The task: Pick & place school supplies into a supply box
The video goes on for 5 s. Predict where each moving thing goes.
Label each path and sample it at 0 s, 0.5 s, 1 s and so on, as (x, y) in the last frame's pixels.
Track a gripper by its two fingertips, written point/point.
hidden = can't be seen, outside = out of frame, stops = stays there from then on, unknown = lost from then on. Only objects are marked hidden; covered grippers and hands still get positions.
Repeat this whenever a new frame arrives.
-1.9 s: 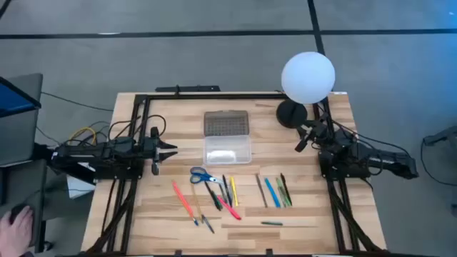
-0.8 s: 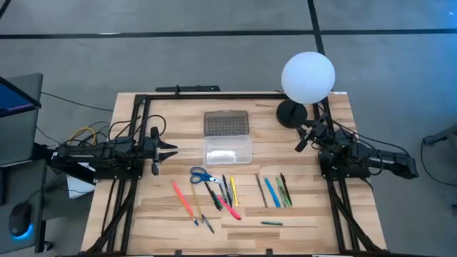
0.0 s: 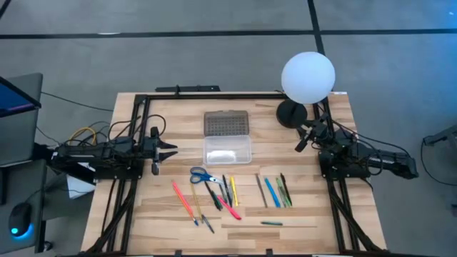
robot's left gripper: (178, 147)/(178, 151) (177, 151)/(177, 156) (177, 149)/(177, 154) (177, 144)/(177, 149) (176, 145)/(176, 150) (171, 144)/(171, 149) (199, 157)/(198, 162) (202, 174)/(200, 178) (198, 171)/(197, 176) (199, 173)/(198, 177) (199, 173)/(198, 180)
robot's right gripper: (292, 122)/(295, 118) (292, 122)/(295, 118) (291, 122)/(294, 119) (295, 127)/(295, 123) (297, 136)/(297, 130) (281, 138)/(281, 132) (267, 140)/(268, 135) (260, 159)/(260, 153) (259, 165)/(260, 159) stops

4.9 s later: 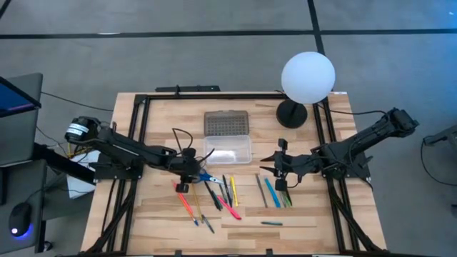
blue-handled scissors: (204, 176) (206, 178) (208, 178) (209, 178) (210, 178) (219, 163) (226, 151) (223, 151) stops
robot's left gripper: (199, 172)/(198, 178) (199, 174)/(198, 179) (197, 174)/(196, 178) (195, 170)/(195, 174) (198, 171)/(197, 174) (215, 154)/(216, 158) (215, 149)/(216, 152) (213, 144)/(215, 151) (214, 150)/(215, 157) (212, 153)/(212, 160) (212, 154)/(212, 161)
robot's right gripper: (260, 167)/(260, 161) (260, 167)/(260, 162) (260, 167)/(261, 162) (262, 167)/(262, 162) (262, 167)/(262, 162) (262, 167)/(262, 162) (262, 167)/(263, 162) (263, 167)/(264, 162) (277, 168)/(279, 164) (283, 183)/(286, 180) (285, 187)/(288, 184)

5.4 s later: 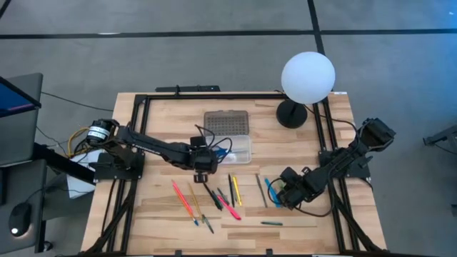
black pen: hidden hidden (266, 164) (258, 160) (245, 153) (232, 146) (229, 145) stops
robot's left gripper: (208, 155)/(208, 162) (201, 157)/(202, 164) (195, 163)/(196, 169) (194, 175)/(194, 182) (190, 177)/(191, 184) (190, 177)/(190, 184) (190, 189)/(188, 196) (198, 195)/(195, 202) (200, 200)/(196, 206) (198, 198)/(195, 203) (196, 197)/(195, 198)
robot's right gripper: (289, 188)/(291, 186) (289, 183)/(289, 183) (275, 170)/(276, 169) (242, 151)/(242, 151) (231, 146)/(231, 146) (229, 147)/(230, 143) (229, 157)/(229, 150) (236, 173)/(235, 167) (247, 179)/(247, 172) (251, 181)/(250, 175) (251, 182)/(251, 176)

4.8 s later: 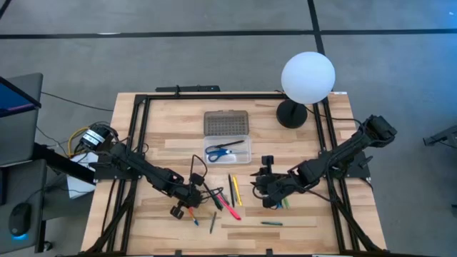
tan wooden pencil: (198, 201) (197, 197) (197, 194) (197, 193) (201, 188) (210, 177) (211, 165) (209, 163) (207, 165) (205, 168) (203, 170)
short gray-green pen: (213, 223) (223, 226) (230, 228) stops
robot's left gripper: (197, 198)/(196, 200) (193, 192)/(192, 193) (191, 189)/(190, 191) (191, 189)/(191, 190) (196, 186)/(196, 186) (207, 180)/(207, 180) (207, 170)/(207, 170) (201, 160)/(200, 165) (201, 161)/(200, 167) (200, 171)/(199, 174) (187, 171)/(186, 171)
robot's right gripper: (251, 182)/(251, 176) (251, 182)/(251, 176) (251, 182)/(251, 176) (251, 183)/(251, 177) (253, 183)/(252, 176) (258, 179)/(258, 173) (262, 179)/(263, 173) stops

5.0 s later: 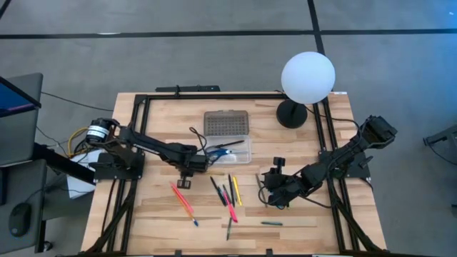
tan wooden pencil: (204, 170) (193, 169) (191, 171) (195, 175) (199, 178) (204, 180) (208, 181) (211, 181) (211, 180) (211, 178) (201, 178)
short dark teal pen: (222, 196) (222, 196) (222, 196) (222, 196) (223, 197) (224, 198) (227, 203) stops
short gray-blue pen: (227, 194) (227, 194) (227, 194) (227, 194) (227, 194) (228, 194) (230, 193) (233, 191) (237, 188) (240, 184) (240, 184)
slim dark pen: (231, 191) (231, 191) (231, 191) (231, 191) (231, 191) (231, 191) (232, 191) (234, 190) (238, 187) (241, 185) (241, 185)
robot's left gripper: (188, 171)/(188, 172) (181, 169)/(181, 172) (183, 170)/(183, 171) (186, 171)/(186, 172) (190, 176)/(190, 177) (197, 181)/(197, 181) (203, 179)/(203, 179) (214, 178)/(213, 181) (212, 177)/(211, 179) (207, 179)/(207, 179) (196, 179)/(196, 179)

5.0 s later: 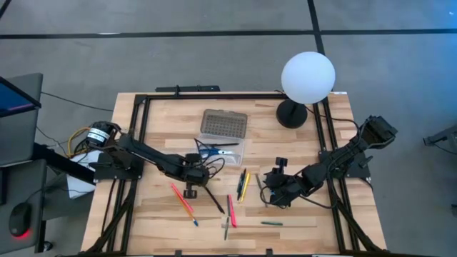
tan wooden pencil: (201, 178) (191, 178) hidden hidden hidden hidden (199, 176) (200, 180) (202, 183) (202, 186) (197, 185)
robot's left gripper: (196, 179)/(196, 179) (194, 176)/(194, 176) (189, 165)/(189, 165) (183, 161)/(184, 166) (183, 166)/(183, 172) (184, 172)/(184, 173) (187, 178)/(187, 179) (192, 181)/(191, 186) (192, 180)/(191, 187) (193, 186)/(192, 191) (191, 180)/(191, 184)

